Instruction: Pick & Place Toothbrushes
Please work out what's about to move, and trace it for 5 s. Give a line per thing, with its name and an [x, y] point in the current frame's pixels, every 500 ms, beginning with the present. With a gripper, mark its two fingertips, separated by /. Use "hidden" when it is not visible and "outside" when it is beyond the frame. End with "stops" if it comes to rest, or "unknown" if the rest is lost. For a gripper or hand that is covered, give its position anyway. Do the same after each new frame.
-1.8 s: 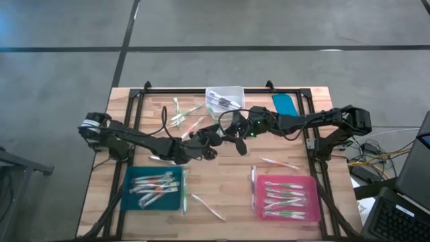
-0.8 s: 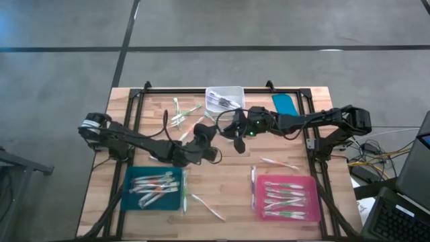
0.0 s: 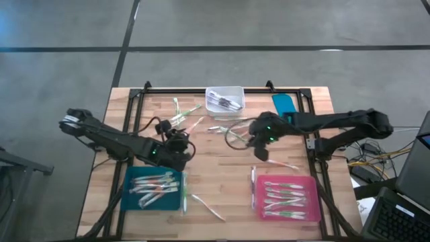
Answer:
green and white wrapped toothbrush: [236, 135] [256, 154] [273, 174] [281, 183] [281, 186] stops
robot's left gripper: [185, 128]/[189, 134] [187, 130]/[191, 135] [187, 129]/[191, 133] [188, 130]/[192, 135] [188, 130]/[192, 135] [188, 130]/[192, 135] [187, 130]/[192, 135] [188, 130]/[192, 135] [191, 143]/[193, 149] [189, 141]/[191, 147] [191, 149]/[193, 155]
robot's right gripper: [246, 145]/[246, 145] [271, 161]/[271, 160] [289, 183]/[289, 182] [296, 188]/[296, 187] [295, 192]/[295, 191] [297, 190]/[297, 189] [296, 196]/[296, 191] [287, 198]/[286, 192] [269, 177]/[269, 173] [257, 160]/[257, 154] [248, 154]/[248, 148]

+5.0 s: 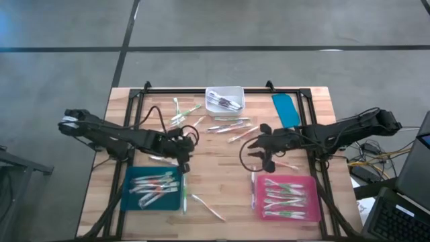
orange and white wrapped toothbrush: [208, 207] [208, 207] [208, 207] [208, 207] [208, 207] [208, 206] [213, 203] [218, 192] [216, 167] [218, 152] [223, 145]
robot's left gripper: [191, 149]/[193, 155] [199, 168]/[198, 175] [199, 181]/[197, 187] [206, 195]/[203, 201] [204, 197]/[202, 202] [198, 194]/[196, 200] [199, 197]/[199, 197] [208, 185]/[208, 186] [218, 163]/[218, 163] [217, 150]/[217, 151] [221, 144]/[221, 144]
robot's right gripper: [248, 154]/[248, 148] [243, 152]/[243, 149] [238, 151]/[239, 147] [237, 152]/[237, 146] [237, 151]/[238, 147] [234, 150]/[234, 144] [230, 143]/[231, 137] [243, 143]/[243, 141] [239, 140]/[239, 138] [231, 145]/[230, 140] [232, 147]/[230, 138]

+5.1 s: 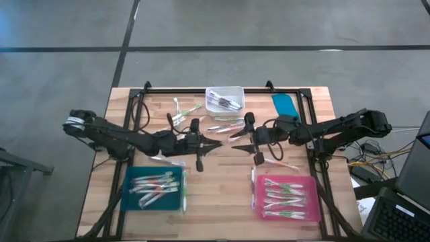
orange and white wrapped toothbrush: [224, 143] [229, 141] [235, 141] [234, 141] [236, 147] [240, 154] [234, 156] [230, 158] stops
robot's left gripper: [222, 142]/[222, 143] [228, 140]/[228, 140] [235, 140]/[235, 141] [234, 139]/[234, 142] [222, 138]/[222, 150] [217, 137]/[217, 149] [222, 141]/[222, 153] [215, 149]/[215, 160] [214, 151]/[214, 161] [214, 154]/[215, 157] [215, 155]/[215, 156]
robot's right gripper: [232, 146]/[230, 137] [231, 145]/[230, 136] [231, 143]/[230, 138] [231, 141]/[231, 141] [232, 149]/[232, 148] [250, 158]/[250, 157] [247, 160]/[247, 159] [238, 160]/[237, 159] stops

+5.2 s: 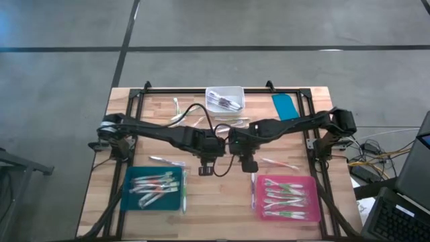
orange and white wrapped toothbrush: [228, 156] [224, 152] [211, 154] [194, 169] [176, 189] [168, 186] [164, 183] [161, 183] [160, 183] stops
robot's left gripper: [213, 155]/[213, 156] [204, 152]/[204, 153] [191, 156]/[192, 157] [175, 176]/[175, 177] [155, 188]/[155, 190] [147, 187]/[147, 188] [143, 185]/[143, 186] [141, 186]/[141, 187] [140, 185]/[140, 188] [140, 185]/[140, 190] [137, 190]/[138, 195]
robot's right gripper: [239, 163]/[238, 158] [245, 162]/[244, 155] [253, 158]/[251, 151] [244, 148]/[244, 142] [241, 141]/[241, 134] stops

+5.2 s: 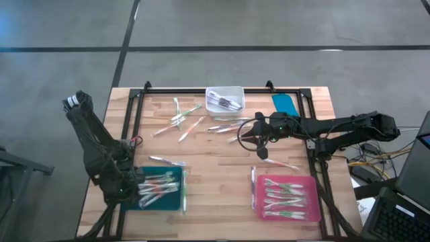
robot's left gripper: [138, 192]/[139, 197] [156, 179]/[157, 183] [170, 157]/[171, 161] [184, 135]/[186, 138] [190, 130]/[192, 134] stops
robot's right gripper: [241, 139]/[241, 137] [241, 139]/[241, 137] [241, 140]/[241, 136] [239, 139]/[239, 133] [238, 136]/[238, 129] [241, 138]/[241, 131] [248, 141]/[248, 134] [248, 146]/[245, 141] [237, 139]/[236, 134] [243, 148]/[239, 144] [256, 160]/[249, 158]

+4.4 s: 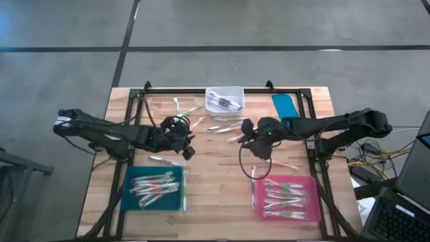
gray and white wrapped toothbrush: [253, 188] [253, 188] [253, 188] [253, 188] [253, 188] [253, 188] [249, 186] [241, 163] [233, 134] [224, 105] [222, 100]
robot's right gripper: [241, 146]/[238, 142] [254, 158]/[247, 155] [255, 166]/[249, 165] [257, 172]/[248, 170] [257, 173]/[248, 171] [255, 174]/[249, 173] [251, 174]/[250, 173] [247, 170]/[247, 170] [241, 147]/[241, 147] [234, 115]/[234, 114] [236, 102]/[236, 102]

